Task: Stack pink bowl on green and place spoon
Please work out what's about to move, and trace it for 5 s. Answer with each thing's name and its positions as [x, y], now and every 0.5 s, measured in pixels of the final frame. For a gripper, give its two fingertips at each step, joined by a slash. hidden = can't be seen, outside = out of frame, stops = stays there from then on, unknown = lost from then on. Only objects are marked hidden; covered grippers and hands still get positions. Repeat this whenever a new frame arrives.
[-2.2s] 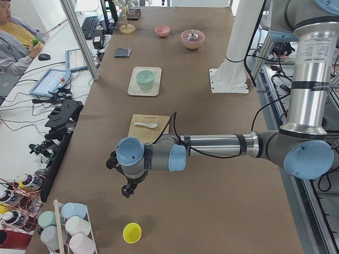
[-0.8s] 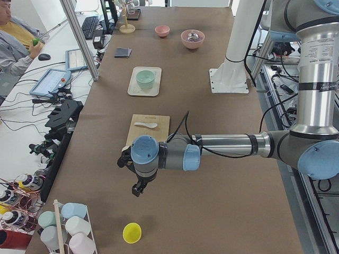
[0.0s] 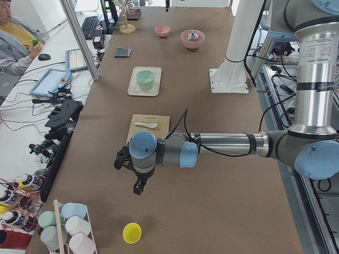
small pink bowl: [162, 31] [162, 31] [162, 31] [161, 33] [159, 36] [154, 48] [150, 58] [149, 66] [149, 72] [147, 73] [146, 74]
robot's left gripper: [141, 189]/[149, 171] [137, 174]/[142, 156] [135, 168]/[140, 150] [134, 165]/[139, 147] [135, 151]/[137, 135] [136, 129]/[138, 117] [138, 127]/[141, 117] [139, 129]/[142, 118] [137, 130]/[140, 119] [137, 130]/[141, 120] [140, 127]/[142, 122]
robot's right gripper: [166, 10]/[165, 6] [164, 22]/[164, 17] [164, 26]/[164, 22] [164, 26]/[164, 25] [156, 27]/[157, 27] [148, 38]/[149, 37] [155, 53]/[155, 53] [154, 63]/[154, 63] [151, 66]/[151, 66] [149, 67]/[150, 66] [147, 67]/[150, 64]

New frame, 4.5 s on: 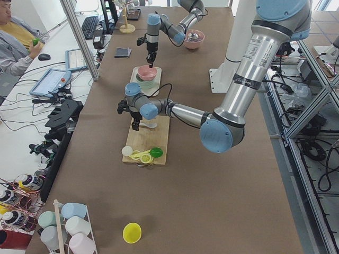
white spoon: [147, 125] [147, 123] [147, 118] [144, 93] [141, 73] [141, 74] stops
robot's left gripper: [137, 130]/[141, 120] [140, 128]/[142, 121] [141, 120]/[142, 118] [137, 91]/[137, 89] [137, 73]/[137, 71] [137, 71]/[138, 69] [139, 78]/[141, 70] [139, 106]/[143, 95] [137, 142]/[144, 129] [136, 164]/[143, 149] [140, 171]/[147, 154]
robot's right gripper: [150, 67]/[150, 66] [147, 67]/[150, 64] [145, 60]/[149, 56] [146, 44]/[150, 41] [149, 35]/[151, 31] [150, 34]/[152, 30] [150, 32]/[153, 28] [151, 25]/[152, 21] [155, 14]/[154, 10] [158, 12]/[157, 7] [158, 12]/[157, 7]

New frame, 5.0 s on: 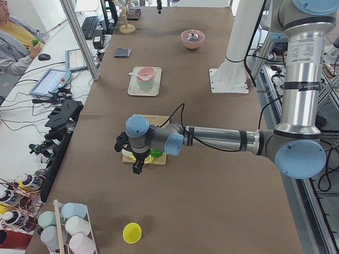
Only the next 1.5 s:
robot's left gripper: [140, 171]/[147, 155] [139, 173]/[145, 156] [138, 175]/[144, 158] [137, 178]/[142, 161]
robot's right gripper: [158, 12]/[157, 7] [162, 11]/[161, 6] [163, 7]/[162, 3] [163, 8]/[163, 3]

